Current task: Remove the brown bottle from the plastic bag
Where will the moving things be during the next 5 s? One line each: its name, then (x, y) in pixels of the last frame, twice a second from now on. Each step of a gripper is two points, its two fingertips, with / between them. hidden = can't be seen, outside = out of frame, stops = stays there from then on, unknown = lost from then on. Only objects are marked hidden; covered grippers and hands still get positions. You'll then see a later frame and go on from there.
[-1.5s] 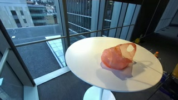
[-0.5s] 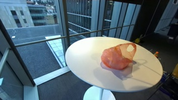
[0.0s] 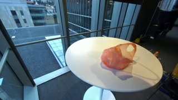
gripper: (162, 38)/(153, 42) (156, 38)/(146, 42) (155, 40)/(145, 44) (145, 43)/(136, 46) (137, 47)/(129, 49) (130, 47)/(122, 50) (123, 47)/(115, 50) (120, 47)/(112, 50) (119, 49)/(111, 52) (118, 51)/(113, 53) (117, 49)/(113, 50)

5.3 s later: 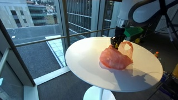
brown bottle with yellow cap: (115, 51) (119, 48) (122, 46) (130, 41) (140, 38) (145, 42) (143, 49) (141, 51) (141, 52) stops
gripper: (117, 47)/(114, 48) (120, 45)/(117, 46) (126, 41)/(122, 43) (134, 37)/(130, 38) (144, 34)/(140, 34) (150, 39)/(145, 39) (146, 47)/(142, 47) (144, 50)/(140, 50) (144, 50)/(139, 51) (147, 49)/(138, 49) (150, 46)/(141, 46)

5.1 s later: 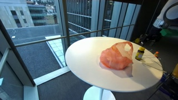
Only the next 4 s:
gripper: (150, 46)/(142, 46) (152, 46)/(143, 47) (152, 48)/(143, 48) (153, 48)/(144, 48) (154, 48)/(144, 49) (154, 48)/(145, 49) (154, 48)/(145, 48) (153, 45)/(144, 46) (152, 45)/(143, 47)

